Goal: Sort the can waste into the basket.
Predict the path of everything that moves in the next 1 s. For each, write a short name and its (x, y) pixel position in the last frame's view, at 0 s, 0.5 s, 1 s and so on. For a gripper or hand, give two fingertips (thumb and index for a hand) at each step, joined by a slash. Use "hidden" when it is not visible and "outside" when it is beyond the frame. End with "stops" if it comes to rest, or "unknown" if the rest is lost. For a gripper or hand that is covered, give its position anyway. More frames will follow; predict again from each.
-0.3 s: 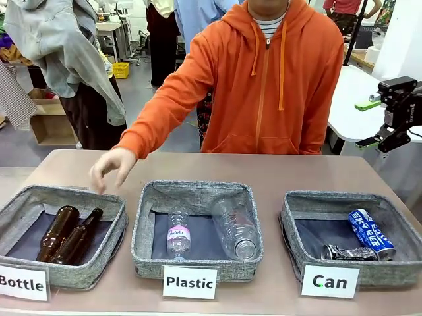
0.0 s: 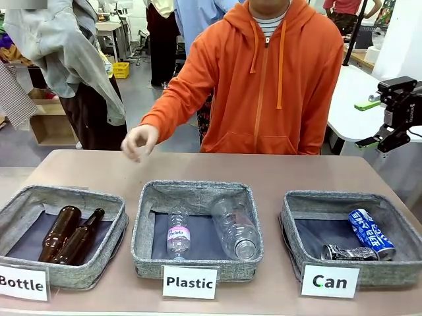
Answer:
brown glass bottle: (78, 242) (84, 242) (86, 242)
human hand: (147, 154)/(138, 160) (194, 138)/(191, 142) outside
robot's left gripper: outside (59, 177)/(65, 189) (50, 164)/(59, 177)

